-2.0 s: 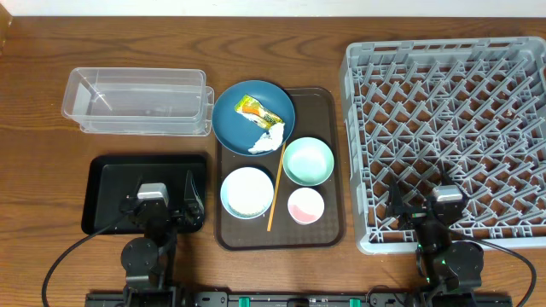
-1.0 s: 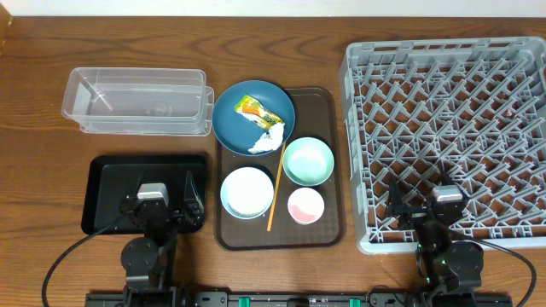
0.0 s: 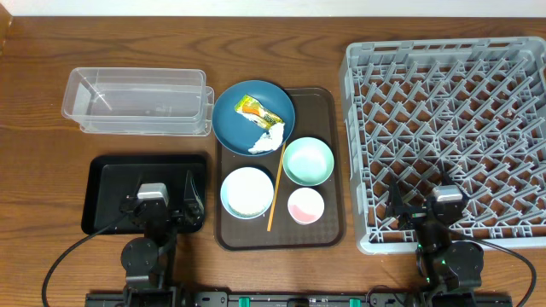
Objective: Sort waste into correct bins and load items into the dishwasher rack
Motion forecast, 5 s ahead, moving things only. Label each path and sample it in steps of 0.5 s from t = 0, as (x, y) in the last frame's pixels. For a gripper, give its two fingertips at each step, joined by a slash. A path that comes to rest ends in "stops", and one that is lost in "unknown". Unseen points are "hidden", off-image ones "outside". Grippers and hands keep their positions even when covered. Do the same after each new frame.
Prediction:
crumpled white tissue: (269, 139) (269, 139) (269, 139) (269, 139) (269, 139) (268, 139) (267, 140) (267, 140) hidden (177, 109) hidden
robot's left gripper: (144, 178)/(190, 178) (146, 180)/(191, 178) (147, 168)/(192, 165) (164, 179)/(206, 173) (172, 159)/(213, 155) (235, 98)/(274, 108) (275, 123)/(288, 128) (275, 114)/(276, 114) (165, 59)/(177, 58) (186, 71)/(212, 71) (248, 109)/(271, 106)

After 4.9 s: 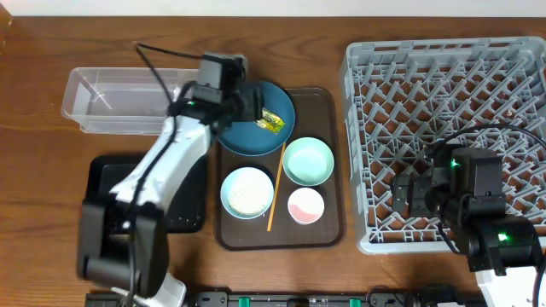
yellow snack wrapper: (259, 113) (259, 113) (264, 112) (269, 111) (247, 110) (209, 108) (170, 106) (154, 105) stops
robot's left gripper: (243, 100)/(267, 99) (254, 120)/(276, 113) (262, 123)/(281, 116) (273, 124)/(275, 124) (249, 107)/(250, 107) (158, 96)/(168, 92) (183, 123)/(198, 119) (244, 167)/(263, 169) (261, 175)/(280, 177) (271, 191)/(287, 192) (277, 194)/(278, 194)

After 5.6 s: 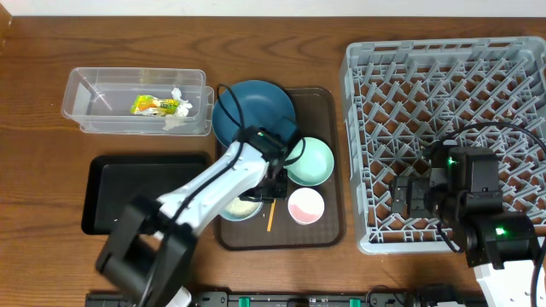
light blue bowl: (239, 195) (215, 180) (186, 173) (171, 170) (160, 167) (157, 167) (157, 164) (156, 161) (160, 160) (187, 160) (227, 181)
white rice: (241, 196) (215, 183) (182, 179) (170, 202) (160, 203) stops
robot's left gripper: (272, 197)/(273, 197) (235, 168)/(236, 167) (194, 161)/(194, 160) (163, 168)/(163, 168) (151, 167)/(151, 166) (148, 164)/(149, 164) (148, 164)/(148, 164) (145, 161)/(145, 160) (141, 157)/(141, 156) (174, 155)/(174, 155) (254, 184)/(255, 185)

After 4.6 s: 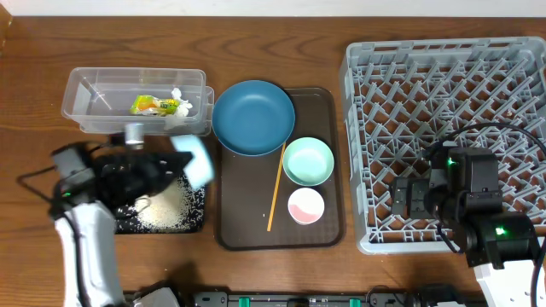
light blue bowl: (192, 160) (236, 186) (238, 184) stops
pink cup: (305, 206) (305, 206) (305, 206) (305, 206) (305, 206) (305, 206) (304, 206) (302, 207) (300, 207) (310, 186) (319, 166)
robot's left gripper: (192, 158)/(192, 158) (260, 188)/(260, 188) (264, 187)/(266, 188) (257, 174)/(275, 182) (277, 173)/(295, 181) (269, 163)/(295, 172) (283, 190)/(308, 202) (296, 202)/(304, 206) (296, 203)/(296, 203) (289, 136)/(289, 137) (300, 136)/(300, 136)
robot's right gripper: (391, 186)/(437, 187) (391, 186)/(437, 187) (391, 186)/(437, 187) (391, 186)/(437, 187) (391, 186)/(437, 187) (391, 187)/(437, 187) (391, 187)/(437, 188) (391, 187)/(437, 188) (391, 187)/(437, 187) (386, 157)/(430, 161) (338, 181)/(358, 153)

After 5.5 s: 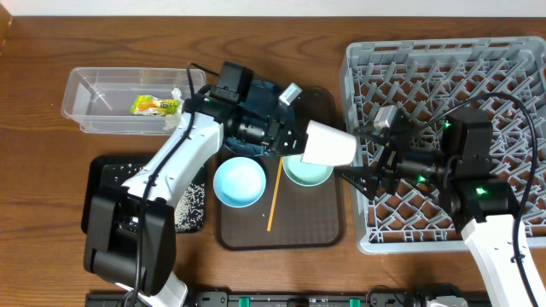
pink cup: (328, 145) (334, 150) (334, 152) (363, 158) (429, 162) (496, 165) (534, 174) (531, 191) (528, 193) stops
robot's left gripper: (319, 152)/(319, 152) (324, 156)/(324, 156) (324, 156)/(324, 156) (283, 173)/(300, 171) (201, 156)/(227, 154) (172, 157)/(202, 152) (170, 158)/(201, 153) (169, 158)/(200, 153) (169, 158)/(200, 153) (167, 158)/(203, 152) (161, 162)/(202, 155)
robot's right gripper: (336, 168)/(354, 132) (335, 174)/(344, 141) (336, 168)/(342, 146) (346, 170)/(360, 158) (400, 147)/(427, 145) (496, 157)/(524, 172) (534, 166)/outside (530, 182)/outside (517, 171)/outside (515, 142)/(540, 170) (404, 111)/(433, 113)

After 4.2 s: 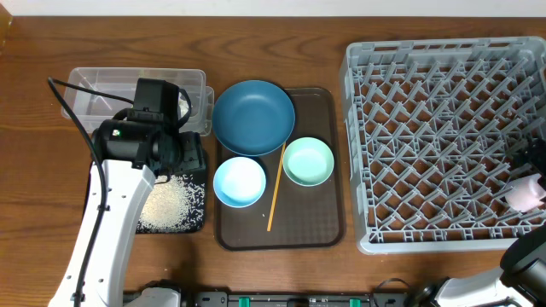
mint green bowl: (308, 161) (308, 161) (308, 161) (308, 161) (308, 161) (310, 156) (316, 144) (361, 116) (444, 75) hidden hidden
robot's left gripper: (169, 158)/(200, 153) (165, 159)/(204, 152) (141, 165)/(181, 153) (125, 169)/(164, 153) stops
robot's right gripper: (516, 167)/(544, 198) (489, 118)/(515, 139) (360, 119)/(389, 112) (308, 140)/(335, 127) (314, 156)/(337, 149) (324, 158)/(328, 157) (328, 160)/(328, 160) (390, 102)/(390, 102) (511, 71)/(511, 71) outside outside

